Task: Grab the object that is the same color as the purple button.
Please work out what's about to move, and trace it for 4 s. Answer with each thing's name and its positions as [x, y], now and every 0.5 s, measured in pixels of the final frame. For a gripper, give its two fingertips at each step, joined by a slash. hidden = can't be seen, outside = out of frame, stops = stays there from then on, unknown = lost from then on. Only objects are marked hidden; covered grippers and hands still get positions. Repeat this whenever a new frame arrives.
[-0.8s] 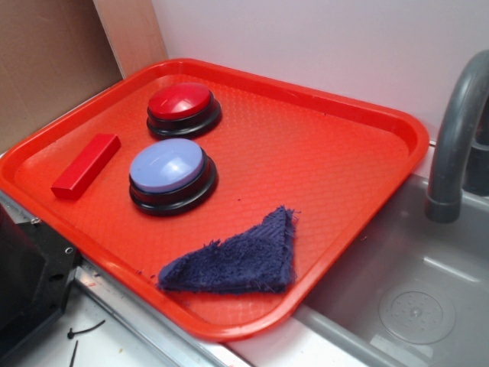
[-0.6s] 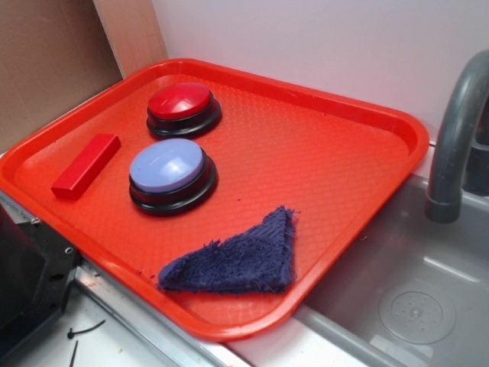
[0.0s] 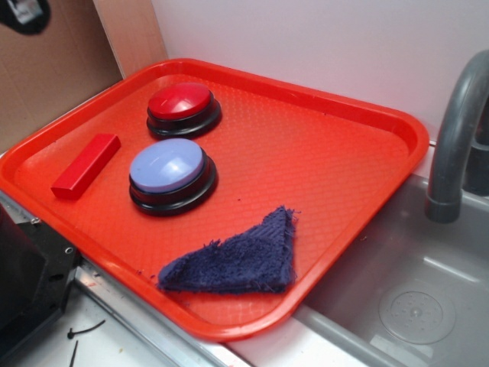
dark purple cloth: [241, 261] [241, 261] [241, 261] [243, 258] [244, 255] [242, 241] [237, 209] [222, 133] [202, 32]
robot's right gripper: [9, 8]/[42, 26] [80, 92]/[128, 118] [153, 172]/[202, 208] [194, 237]/[239, 280] [182, 263]/[226, 299] [191, 269]/[216, 288] [195, 247]/[210, 257] [187, 161]/[202, 169] [162, 55]/[178, 59]

